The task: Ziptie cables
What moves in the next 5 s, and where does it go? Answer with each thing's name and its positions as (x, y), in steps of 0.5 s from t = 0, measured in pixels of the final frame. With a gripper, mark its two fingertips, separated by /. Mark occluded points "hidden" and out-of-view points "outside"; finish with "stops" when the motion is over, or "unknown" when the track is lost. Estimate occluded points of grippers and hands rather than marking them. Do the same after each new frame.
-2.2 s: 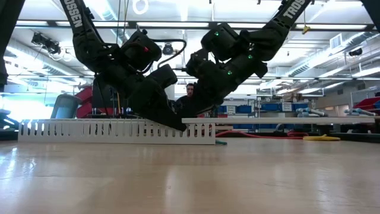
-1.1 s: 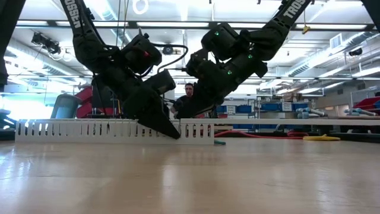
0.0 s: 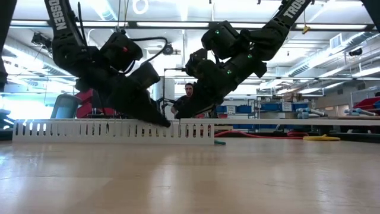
gray slotted wire duct: (114, 131) (114, 131) (115, 131) (115, 131) (114, 131) (112, 131) (111, 131) (107, 131) (102, 131) (99, 131) (98, 131)
long gray duct cover: (281, 122) (281, 122) (284, 123) (279, 122) (272, 122) (268, 122) (266, 122) (262, 122) (256, 121) (247, 122) (240, 122)
green cable: (219, 142) (219, 142) (220, 142) (220, 142) (220, 142) (219, 142) (217, 142) (214, 142) (210, 142) stops
robot's left gripper: (173, 127)/(169, 124) (171, 131)/(167, 129) (171, 130)/(168, 129) (171, 131)/(168, 129) (171, 131)/(168, 129) (171, 132)/(167, 130) (165, 138)/(161, 136) (154, 133)/(149, 130) (150, 132)/(146, 128) (152, 130)/(150, 127) (155, 127)/(153, 125)
robot's right gripper: (178, 118)/(178, 118) (178, 118)/(178, 118) (176, 116)/(176, 116) (197, 117)/(197, 117) (183, 117)/(183, 117) (180, 111)/(180, 111) (180, 111)/(180, 111) (180, 111)/(180, 111) (179, 108)/(179, 108) (179, 113)/(179, 113) (160, 100)/(160, 100)

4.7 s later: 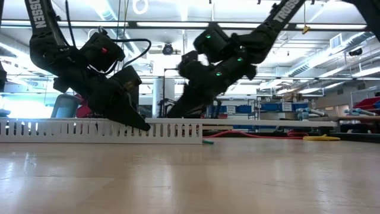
long gray duct cover: (241, 122) (240, 122) (240, 122) (240, 121) (240, 121) (241, 121) (241, 121) (241, 121) (230, 121) stops
robot's left gripper: (152, 130)/(150, 127) (154, 128)/(151, 126) (146, 135)/(141, 131) (136, 140)/(130, 137) (140, 139)/(136, 135) (138, 134)/(134, 131) (140, 131)/(137, 129) (142, 129)/(139, 127) (143, 128)/(140, 127) (143, 130)/(139, 127) (131, 132)/(127, 128)
robot's right gripper: (170, 120)/(170, 120) (160, 93)/(160, 93) (160, 91)/(160, 91) (161, 92)/(161, 92) (160, 92)/(160, 92) (161, 93)/(161, 93) (161, 93)/(161, 93) (172, 115)/(172, 115) (152, 115)/(152, 115) (151, 104)/(151, 104) (152, 104)/(152, 104)

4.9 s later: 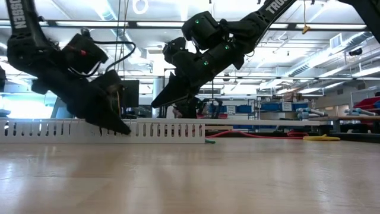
gray slotted wire duct: (100, 131) (99, 131) (101, 131) (118, 131) (134, 131) (140, 131) stops
long gray duct cover: (228, 122) (227, 122) (229, 122) (239, 122) (250, 122) (254, 122) stops
green cable: (210, 141) (209, 141) (210, 141) (224, 141) (239, 141) (244, 141) stops
robot's left gripper: (134, 135)/(130, 132) (116, 135)/(111, 131) (122, 131)/(118, 128) (131, 122)/(128, 120) (151, 132)/(150, 131) (156, 131)/(156, 130) (157, 130)/(156, 129) (161, 124)/(160, 123) (167, 133)/(167, 132) stops
robot's right gripper: (153, 105)/(153, 105) (152, 104)/(152, 104) (152, 103)/(152, 103) (160, 111)/(160, 111) (177, 117)/(177, 117) (157, 108)/(157, 108) (164, 103)/(164, 103) (174, 100)/(174, 100) (179, 112)/(179, 112) (191, 110)/(191, 110) (185, 112)/(185, 112)

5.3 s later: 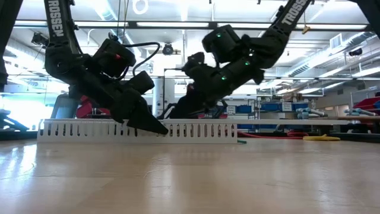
gray slotted wire duct: (137, 131) (137, 131) (134, 131) (131, 131) (129, 131) stops
long gray duct cover: (250, 122) (249, 122) (248, 122) (247, 122) (246, 122) (245, 122) (245, 122) (237, 122) stops
robot's left gripper: (167, 134)/(167, 133) (168, 133)/(167, 132) (164, 134)/(163, 133) (163, 135)/(163, 133) (156, 135)/(155, 133) (152, 132)/(150, 129) (151, 133)/(149, 131) (151, 133)/(149, 131) (151, 134)/(149, 131) (147, 131)/(144, 128) (135, 133)/(131, 128)
robot's right gripper: (172, 120)/(172, 120) (166, 106)/(166, 106) (166, 106)/(166, 106) (166, 106)/(166, 106) (166, 106)/(166, 106) (168, 109)/(168, 109) (171, 112)/(171, 112) (164, 130)/(164, 130) (156, 99)/(156, 99) stops

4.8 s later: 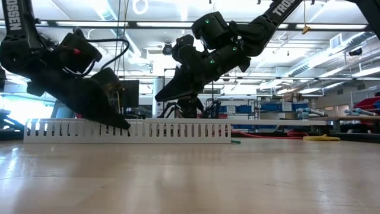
long gray duct cover: (235, 122) (237, 122) (237, 122) (231, 121) (223, 121) (223, 121) (222, 121) (220, 121) (216, 121) (211, 121) (209, 121)
robot's left gripper: (132, 132)/(128, 127) (137, 131)/(133, 127) (136, 132)/(133, 130) (136, 132)/(133, 129) (136, 133)/(133, 129) (136, 127)/(133, 124) (125, 134)/(120, 131) (126, 133)/(121, 131) (126, 132)/(123, 129) (130, 130)/(126, 125) (111, 136)/(105, 130)
robot's right gripper: (156, 98)/(156, 98) (158, 101)/(158, 101) (165, 111)/(165, 111) (153, 125)/(153, 125) (148, 99)/(148, 99) (149, 100)/(149, 100) (150, 101)/(150, 101) (157, 117)/(157, 117) (137, 110)/(137, 110) (138, 105)/(138, 105) (139, 107)/(139, 107)

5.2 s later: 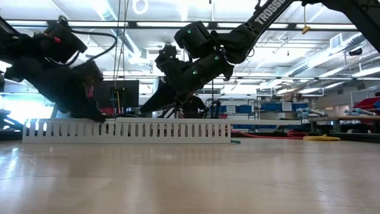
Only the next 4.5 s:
long gray duct cover: (208, 121) (207, 121) (207, 121) (207, 121) (207, 121) (197, 121) (195, 121) stops
robot's left gripper: (109, 128)/(103, 121) (102, 127)/(97, 120) (106, 128)/(99, 129) (110, 127)/(102, 130) (109, 127)/(103, 129) (110, 127)/(104, 128) (111, 126)/(105, 125) (112, 124)/(106, 122) (97, 127)/(90, 121) (87, 131)/(79, 126)
robot's right gripper: (141, 109)/(141, 109) (143, 112)/(143, 112) (140, 106)/(140, 106) (140, 105)/(140, 105) (144, 104)/(144, 104) (144, 122)/(144, 122) (135, 98)/(135, 98) (136, 97)/(136, 97) (138, 99)/(138, 99) (139, 100)/(139, 100)

